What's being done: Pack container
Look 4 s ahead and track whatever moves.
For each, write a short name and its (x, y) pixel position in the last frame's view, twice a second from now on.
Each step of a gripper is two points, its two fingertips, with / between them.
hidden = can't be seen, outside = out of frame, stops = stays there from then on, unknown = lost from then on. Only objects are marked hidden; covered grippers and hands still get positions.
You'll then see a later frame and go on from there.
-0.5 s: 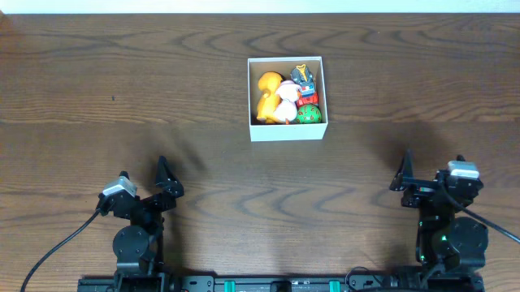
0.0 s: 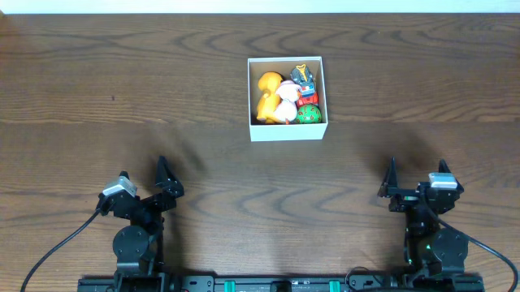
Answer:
robot's right gripper: (391, 158)/(439, 160) (383, 162)/(430, 162) stops

